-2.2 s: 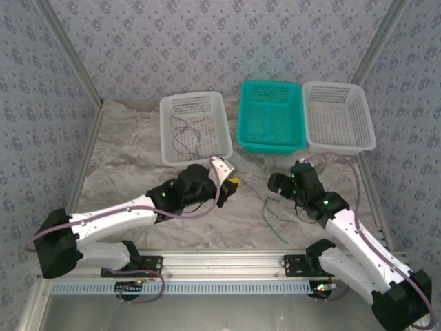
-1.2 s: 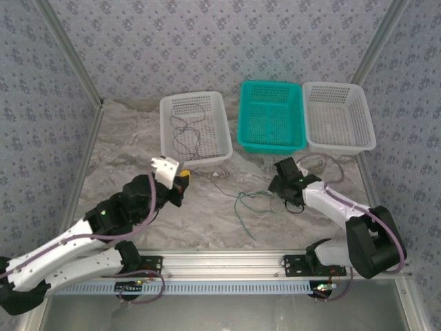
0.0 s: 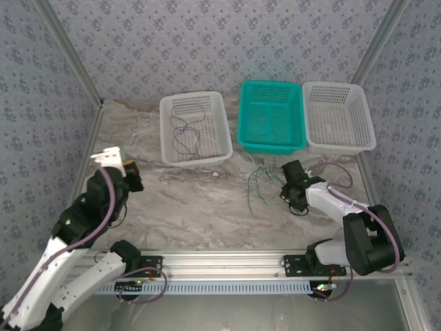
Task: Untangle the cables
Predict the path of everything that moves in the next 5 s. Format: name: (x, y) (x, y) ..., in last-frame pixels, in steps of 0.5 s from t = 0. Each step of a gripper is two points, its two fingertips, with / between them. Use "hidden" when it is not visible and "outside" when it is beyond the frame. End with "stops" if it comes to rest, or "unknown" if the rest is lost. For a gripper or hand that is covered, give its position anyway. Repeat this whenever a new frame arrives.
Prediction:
purple cable: (174, 165) (169, 164) (182, 134) (192, 105) (192, 113) (191, 121) stops
short white cable: (265, 169) (278, 164) (278, 164) (278, 164) (278, 164) (278, 164) (281, 168) (287, 173) (286, 176) (267, 182) (253, 187)
long white cable: (271, 177) (285, 175) (285, 175) (285, 175) (285, 175) (285, 175) (288, 178) (293, 183) (292, 184) (274, 189) (262, 194)
green cables with white strand: (261, 183) (283, 177) (281, 177) (281, 177) (281, 177) (281, 177) (284, 179) (288, 184) (286, 185) (267, 192) (254, 198)
robot's left gripper: (133, 162)/(134, 162) (136, 160)/(137, 160) (157, 104)/(158, 104) (188, 56)/(189, 57) (178, 102)/(188, 104) (190, 108)/(209, 120) (215, 152)/(232, 165) (206, 157)/(224, 169) (205, 157)/(224, 169) (205, 168)/(224, 175) (210, 181)/(223, 196)
robot's right gripper: (289, 197)/(292, 200) (304, 200)/(307, 204) (302, 198)/(305, 202) (301, 196)/(304, 199) (301, 197)/(304, 199) (298, 198)/(299, 198) (273, 179)/(282, 182) (267, 177)/(276, 178) (269, 176)/(270, 176) (245, 186)/(245, 186) (242, 204)/(242, 204)

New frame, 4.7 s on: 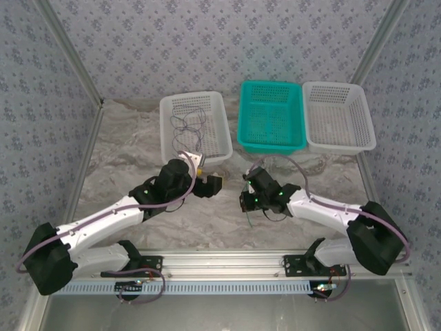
short white cable: (256, 186) (250, 188) (247, 186) (246, 175) (230, 177) (227, 186) (222, 186) (205, 184) (189, 181) (173, 178) (163, 177)
long white cable: (263, 193) (262, 194) (262, 193) (266, 185) (269, 178) (263, 179) (253, 181) (245, 180) (238, 179) (235, 179) (249, 183)
green cables with white strand: (255, 197) (254, 199) (254, 198) (256, 189) (258, 183) (255, 186) (252, 189) (237, 187) (223, 185) (217, 183) (233, 187)
robot's left gripper: (201, 172)/(221, 178) (215, 186)/(225, 203) (228, 178)/(233, 187) (224, 167)/(224, 168) (195, 170)/(195, 171) (196, 188)/(197, 189) (193, 194)/(193, 195) (188, 195)/(188, 196) (168, 192)/(168, 192) (119, 184)/(120, 184) (108, 177)/(109, 177)
robot's right gripper: (242, 201)/(242, 201) (241, 205)/(241, 205) (241, 206)/(241, 206) (262, 197)/(263, 197) (272, 201)/(273, 201) (251, 191)/(266, 190) (251, 178)/(263, 162) (247, 176)/(249, 158) (241, 171)/(242, 170) (249, 165)/(251, 164) (275, 172)/(277, 171)

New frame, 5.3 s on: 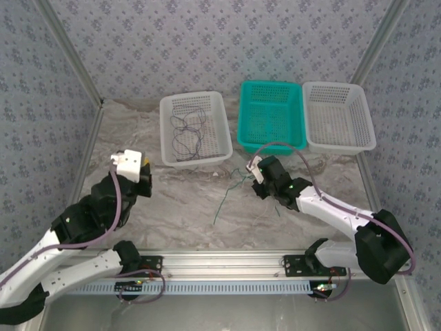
short white cable: (157, 177) (203, 147) (248, 118) (272, 113) (267, 132) stops
long white cable: (256, 185) (262, 186) (267, 187) (271, 188) (264, 188) (253, 188) (248, 185) (250, 185) (255, 181) (257, 179) (260, 177)
green cables with white strand: (243, 189) (248, 189) (254, 189) (258, 189) (256, 187) (250, 182) (243, 178) (244, 176) (254, 179) stops
robot's left gripper: (144, 159)/(145, 160) (200, 97)/(201, 97) (248, 66)/(249, 66) (255, 87)/(269, 94) (222, 108)/(238, 118) (201, 182)/(212, 194) (216, 177)/(224, 179) (235, 179)/(239, 178) (227, 166)/(227, 166) (202, 161)/(202, 161) (212, 169)/(214, 170)
robot's right gripper: (258, 180)/(260, 179) (275, 174)/(276, 174) (273, 192)/(273, 192) (275, 192)/(276, 192) (274, 185)/(274, 186) (259, 174)/(260, 174) (254, 174)/(254, 174) (254, 171)/(255, 171) (271, 178)/(271, 178) (281, 194)/(285, 197) (274, 187)/(275, 187)

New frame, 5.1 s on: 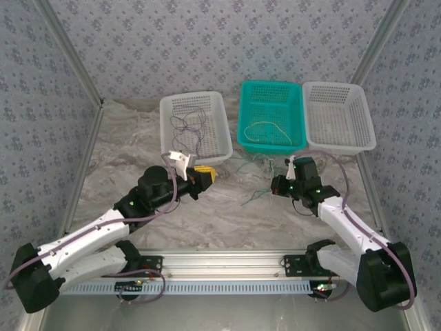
long white cable: (260, 177) (247, 188) (234, 186) (234, 189) (233, 192) (232, 192) (231, 189) (226, 180) (205, 163) (198, 157) (180, 154)
green cables with white strand: (255, 177) (236, 178) (225, 190) (225, 196) (224, 203) (223, 204) (221, 202) (216, 191) (227, 175) (258, 163) (255, 169)
robot's left gripper: (212, 170)/(215, 171) (199, 172)/(210, 187) (195, 177)/(205, 196) (197, 183)/(206, 199) (207, 187)/(213, 203) (215, 190)/(222, 206) (213, 186)/(219, 195) (207, 184)/(207, 184) (153, 148)/(154, 148) (113, 150)/(114, 150) (110, 144)/(110, 144)
robot's right gripper: (272, 184)/(272, 184) (254, 175)/(254, 175) (251, 172)/(251, 172) (244, 180)/(244, 179) (242, 181)/(242, 181) (241, 181)/(241, 181) (243, 179)/(243, 178) (242, 172)/(242, 172) (256, 175)/(256, 175) (284, 167)/(284, 167) (282, 172)/(282, 172)

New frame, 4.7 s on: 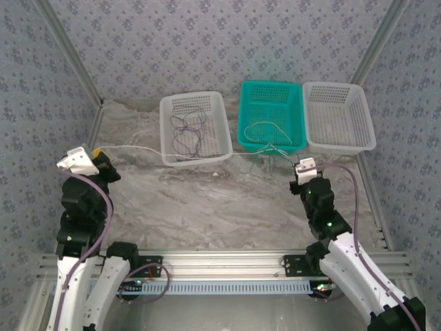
long white cable: (194, 154) (167, 153) (167, 146) (166, 140) (167, 142) (197, 167) (204, 168) (226, 159) (277, 124) (265, 122) (268, 124)
green cables with white strand: (272, 157) (239, 180) (223, 195) (223, 197) (214, 194) (196, 190) (200, 195) (200, 191) stops
robot's left gripper: (99, 150)/(99, 150) (125, 135)/(125, 135) (140, 125)/(141, 126) (145, 120)/(145, 120) (133, 121)/(134, 121) (167, 159)/(180, 164) (189, 181)/(204, 191) (181, 179)/(199, 189) (176, 175)/(193, 189) (171, 177)/(190, 187) (153, 181)/(174, 176)
robot's right gripper: (299, 165)/(299, 165) (259, 184)/(260, 183) (239, 186)/(252, 165) (183, 181)/(193, 165) (186, 168)/(187, 168) (190, 147)/(191, 147) (190, 149)/(190, 148) (208, 127)/(208, 126) (270, 58)/(270, 58) (259, 91)/(269, 92) (260, 98)/(278, 102)

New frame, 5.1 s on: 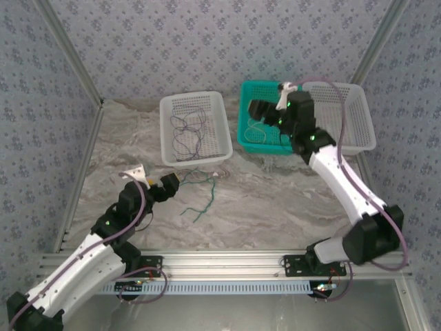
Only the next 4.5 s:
green cables with white strand: (200, 191) (200, 191) (205, 192) (213, 195) (220, 187) (219, 188) (215, 192) (211, 194) (208, 191) (207, 188)
robot's left gripper: (153, 181)/(173, 175) (154, 182)/(175, 173) (155, 182)/(176, 173) (162, 175)/(183, 175) (172, 153)/(193, 173) (194, 165)/(205, 190) (210, 178)/(214, 186) (201, 172)/(201, 173) (198, 175)/(199, 175) (184, 162)/(184, 163)
robot's right gripper: (253, 104)/(271, 107) (210, 186)/(226, 184) (213, 189)/(219, 188) (229, 188)/(229, 188) (237, 172)/(237, 172) (237, 174)/(237, 174) (234, 174)/(234, 174) (224, 182)/(224, 182) (222, 191)/(223, 187) (222, 195)/(229, 178)

